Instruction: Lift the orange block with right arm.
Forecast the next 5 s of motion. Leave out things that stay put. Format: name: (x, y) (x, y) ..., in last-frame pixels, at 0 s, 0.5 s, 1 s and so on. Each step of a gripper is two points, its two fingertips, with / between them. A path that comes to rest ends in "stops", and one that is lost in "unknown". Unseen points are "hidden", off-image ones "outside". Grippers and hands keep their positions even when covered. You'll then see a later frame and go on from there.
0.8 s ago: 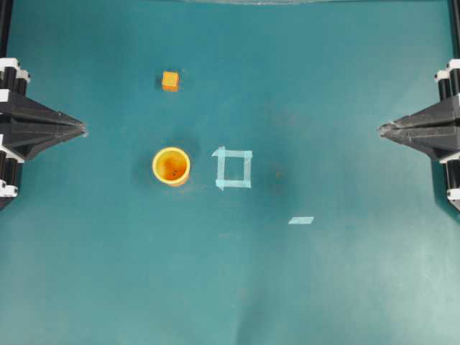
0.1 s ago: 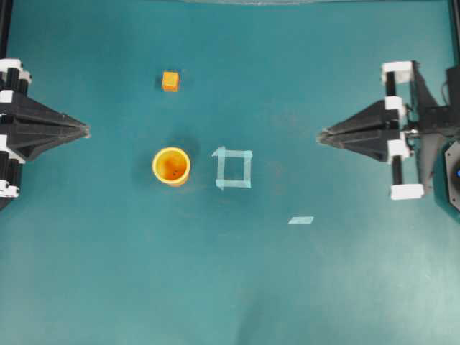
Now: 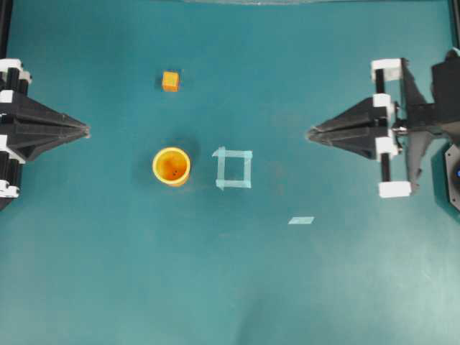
right gripper: (306, 133)/(306, 137) (268, 116)/(267, 124) (223, 105)/(219, 130) (193, 92)/(184, 125) (186, 80)/(175, 112) (172, 77)/(161, 107) (149, 78)/(137, 107) (159, 73)/(144, 105) (179, 63)/(165, 93) (198, 53)/(183, 81) (178, 55)/(162, 85)

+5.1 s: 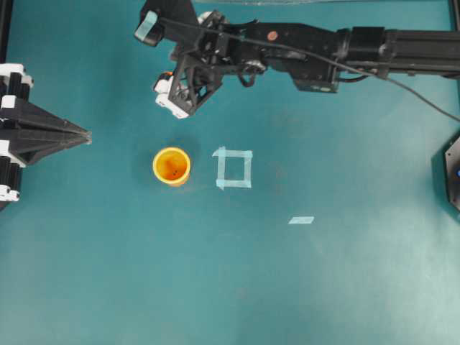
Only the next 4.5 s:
orange block: (170, 81) (170, 81) (170, 81) (170, 81) (170, 81) (170, 81) (169, 81) (167, 79) (163, 72) (160, 68)
right gripper: (172, 57)/(155, 87) (174, 70)/(159, 98) (177, 61)/(162, 89) (174, 64)/(160, 91) (168, 67)/(153, 94) (168, 70)/(156, 93) (172, 71)/(162, 91) (172, 70)/(164, 87) (168, 64)/(160, 81) (165, 60)/(157, 77)

